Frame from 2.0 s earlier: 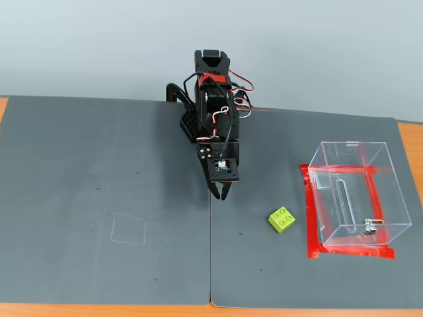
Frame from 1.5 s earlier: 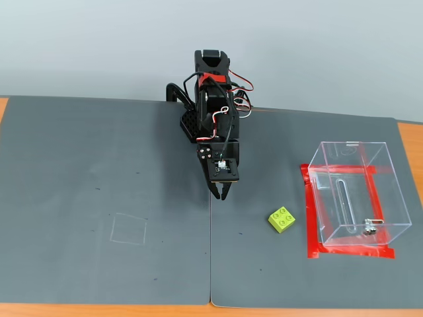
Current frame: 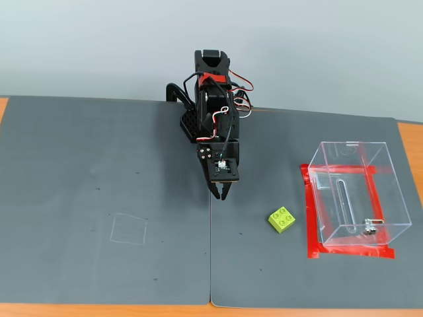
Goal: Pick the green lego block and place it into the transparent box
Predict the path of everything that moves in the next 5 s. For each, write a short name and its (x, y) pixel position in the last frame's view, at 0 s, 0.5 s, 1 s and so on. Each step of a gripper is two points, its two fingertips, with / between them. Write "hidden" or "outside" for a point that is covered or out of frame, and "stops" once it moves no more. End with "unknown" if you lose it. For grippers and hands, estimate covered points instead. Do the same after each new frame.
gripper: (220, 201)/(220, 201) (219, 201)/(219, 201) (226, 199)/(226, 199) (237, 194)/(237, 194) (243, 194)/(243, 194) (258, 198)/(251, 201) (265, 201)/(251, 208) (270, 198)/(249, 210) (276, 202)/(254, 214) (278, 202)/(258, 215) (285, 206)/(265, 220)

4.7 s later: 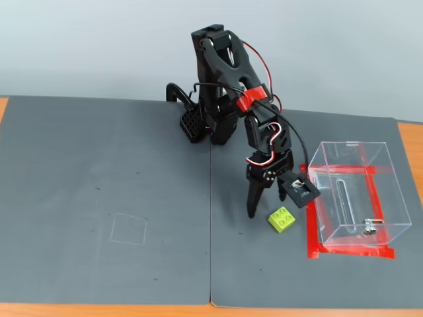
gripper: (281, 203)/(261, 217) (288, 209)/(268, 224) (291, 212)/(272, 227) (290, 212)/(271, 227) (288, 213)/(269, 227) (285, 213)/(267, 228) (287, 215)/(272, 227) (287, 215)/(274, 226) (287, 215)/(276, 224) stops

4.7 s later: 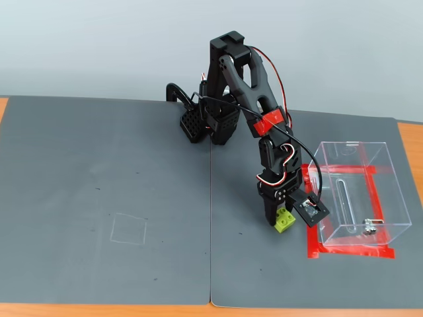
green lego block: (283, 220) (280, 223) (312, 206) (345, 190) (380, 153) (371, 161) (356, 184) (348, 195) stops
gripper: (287, 215)/(278, 223) (284, 218)/(275, 224) (297, 217)/(287, 223) (345, 192)/(336, 200) (380, 153)/(376, 162) (368, 158)/(365, 167) (370, 159)/(367, 168) (372, 157)/(368, 172) (368, 165)/(361, 180) (318, 178)/(316, 179) (254, 192)/(254, 192)

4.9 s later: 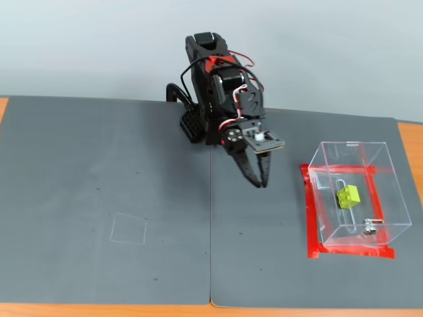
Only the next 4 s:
gripper: (265, 190)/(264, 190) (228, 203)/(228, 203) (223, 201)/(223, 201) stops

